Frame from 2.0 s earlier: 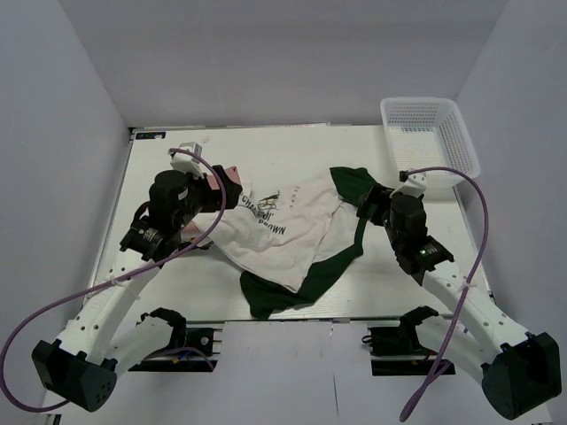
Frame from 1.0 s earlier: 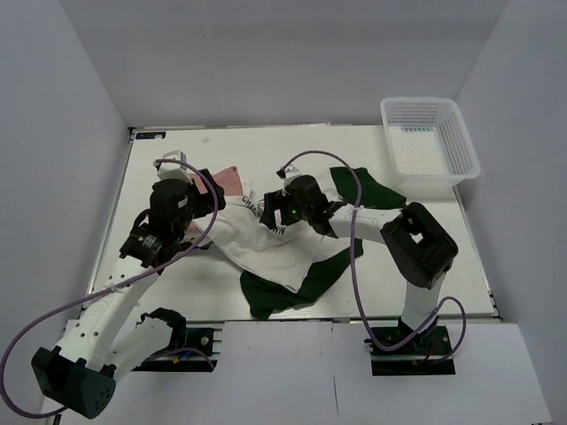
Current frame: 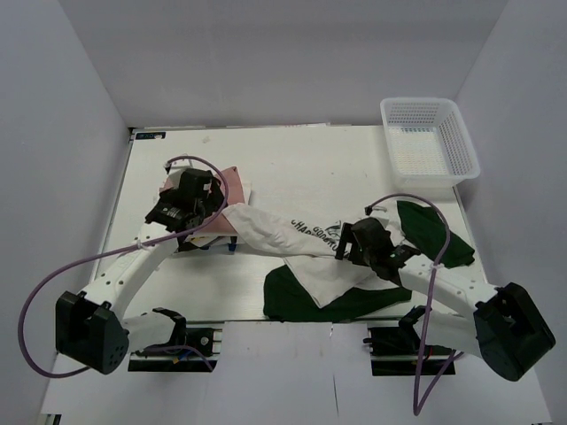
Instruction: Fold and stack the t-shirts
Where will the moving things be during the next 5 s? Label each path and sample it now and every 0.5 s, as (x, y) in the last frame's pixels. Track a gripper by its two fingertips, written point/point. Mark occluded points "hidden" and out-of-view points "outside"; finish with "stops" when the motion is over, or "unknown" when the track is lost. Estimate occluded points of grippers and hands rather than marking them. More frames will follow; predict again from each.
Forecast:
white t-shirt with green sleeves: (350, 259) (350, 259) (350, 259) (364, 263) stops
stack of folded shirts with pink top: (206, 211) (206, 211) (206, 211) (206, 211) (200, 200) (190, 175) (176, 159) (164, 152) (159, 149) stops
robot's left gripper: (189, 211)/(217, 198) (188, 213)/(214, 198) (187, 212)/(213, 197) (188, 216)/(214, 200) (188, 219)/(212, 204) (174, 182)/(197, 169) (152, 162)/(173, 149) (141, 154)/(163, 142) (143, 153)/(165, 140) (153, 118)/(178, 108) (187, 138)/(210, 133)
robot's right gripper: (338, 249)/(364, 254) (348, 251)/(375, 255) (287, 246)/(307, 241) (304, 250)/(326, 249) (305, 253)/(327, 251) (307, 246)/(329, 245) (314, 240)/(337, 240) (313, 234)/(336, 235) (314, 226)/(338, 226) (321, 225)/(345, 225) (324, 232)/(349, 233)

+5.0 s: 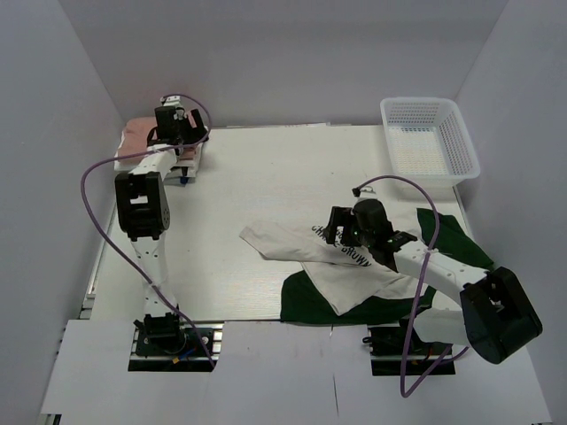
white t-shirt with green sleeves: (367, 264) (367, 264) (367, 264) (367, 264) (357, 262) (324, 255) (323, 253) (322, 253) (322, 253) (322, 253) (313, 251)
robot's left gripper: (186, 139)/(208, 133) (194, 136)/(218, 133) (194, 136)/(218, 128) (246, 240)/(270, 235) (237, 238)/(263, 232) (231, 229)/(258, 225) (285, 269)/(306, 283) (303, 301)/(314, 317) (306, 298)/(306, 298) (276, 227)/(276, 227) (237, 191)/(237, 191)
robot's right gripper: (324, 232)/(349, 232) (324, 234)/(348, 234) (328, 230)/(352, 231) (363, 233)/(389, 242) (326, 246)/(350, 248) (287, 220)/(309, 220) (358, 220)/(382, 232) (377, 234)/(402, 248) (375, 232)/(399, 246) (387, 235)/(411, 251) (411, 241)/(433, 259)

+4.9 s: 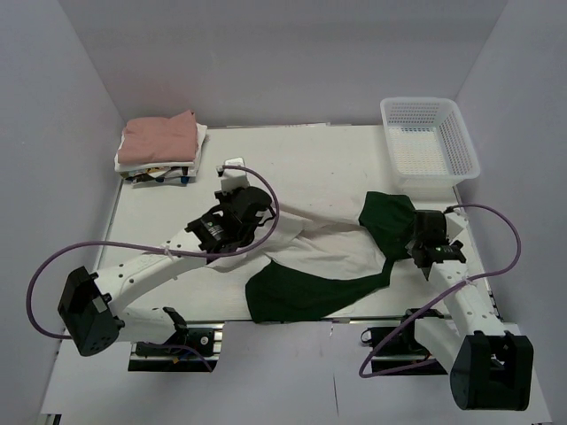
white t-shirt with green sleeves: (316, 251) (303, 248) (300, 246) (298, 245) (308, 222) (316, 183) (309, 178) (307, 185) (315, 121) (307, 125) (303, 173)
robot's left gripper: (240, 197)/(240, 197) (237, 179)/(237, 179) (230, 174)/(230, 174) (229, 172)/(229, 172) (222, 140)/(222, 140) (144, 76)/(144, 76) (123, 73)/(123, 73) (214, 113)/(214, 113) (200, 35)/(200, 35) (189, 111)/(189, 111) (215, 218)/(215, 218)
robot's right gripper: (408, 240)/(431, 258) (396, 242)/(418, 256) (405, 235)/(427, 253) (409, 232)/(409, 232) (423, 166)/(423, 166) (514, 73)/(514, 73) (542, 31)/(542, 31) (425, 96)/(425, 96) (436, 12)/(436, 12) (421, 100)/(421, 100) (410, 201)/(410, 201)

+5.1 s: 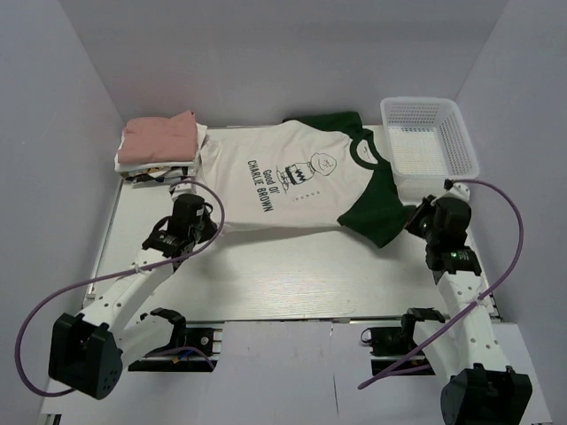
white t-shirt with green sleeves: (303, 178) (296, 200) (296, 208) (294, 203) (292, 197) (291, 195) (291, 195) (290, 195) (288, 194) (288, 194) (290, 203)
robot's left gripper: (214, 225)/(214, 225) (191, 256)/(191, 256) (188, 265)/(188, 265) (188, 247)/(188, 247) (188, 221)/(188, 221) (167, 218)/(185, 198) (187, 220)/(208, 201) (200, 232)/(221, 215) (198, 233)/(219, 217) (190, 235)/(212, 219) (191, 242)/(213, 225)
robot's right gripper: (408, 213)/(408, 213) (412, 251)/(412, 251) (407, 260)/(407, 260) (399, 230)/(399, 230) (384, 196)/(384, 196) (369, 172)/(372, 173) (348, 188)/(372, 190) (338, 217)/(360, 221) (318, 193)/(338, 198) (316, 165)/(337, 169) (343, 218)/(366, 226)

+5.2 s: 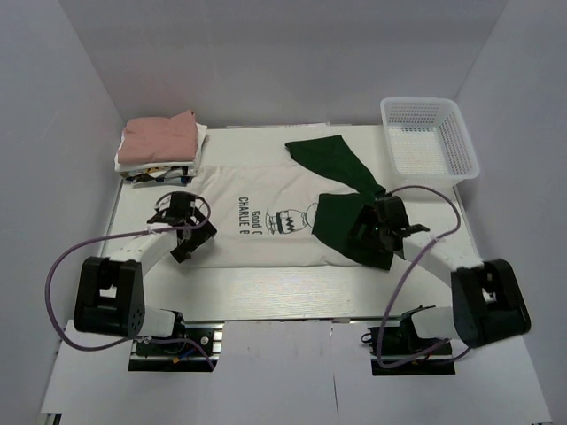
white t-shirt with green sleeves: (291, 209) (298, 239) (298, 239) (298, 239) (298, 239) (298, 239) (298, 239) (298, 239) (298, 241) (298, 251) (298, 256)
robot's left gripper: (190, 256)/(212, 238) (189, 256)/(210, 236) (184, 189)/(206, 172) (188, 192)/(208, 179) (194, 194)/(205, 186) (199, 190)/(199, 190) (199, 195)/(199, 195) (198, 192)/(198, 192) (196, 193)/(196, 193) (188, 215)/(188, 215) (182, 227)/(182, 227)
robot's right gripper: (350, 235)/(373, 246) (362, 239)/(388, 249) (355, 161)/(382, 169) (355, 140)/(380, 146) (352, 143)/(377, 147) (346, 138)/(368, 140) (347, 157)/(356, 158) (351, 156)/(351, 156) (358, 172)/(358, 172) (377, 205)/(377, 205) (381, 238)/(381, 238)

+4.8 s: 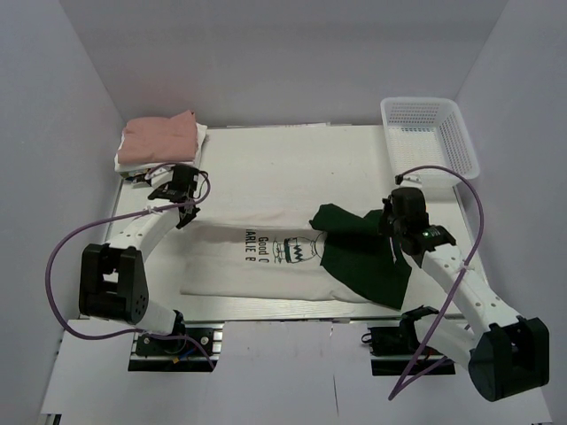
white t-shirt with green sleeves: (298, 255) (298, 258) (298, 259) (298, 259) (298, 259) (297, 259) (293, 256) (280, 229) (282, 224) (281, 222) (278, 213)
robot's left gripper: (183, 220)/(183, 220) (163, 252)/(184, 233) (186, 223)/(208, 204) (194, 239)/(216, 222) (190, 239)/(212, 221) (186, 243)/(208, 225) (181, 261)/(202, 242) (193, 279)/(217, 261) (227, 258)/(253, 250) (247, 284)/(272, 280) (284, 283)/(310, 285)
robot's right gripper: (383, 221)/(383, 221) (360, 257)/(386, 263) (333, 220)/(356, 223) (314, 232)/(334, 233) (313, 275)/(328, 264) (323, 240)/(348, 238) (322, 230)/(347, 234) (299, 172)/(322, 172) (317, 182)/(342, 183) (314, 177)/(336, 180) (292, 150)/(307, 154)

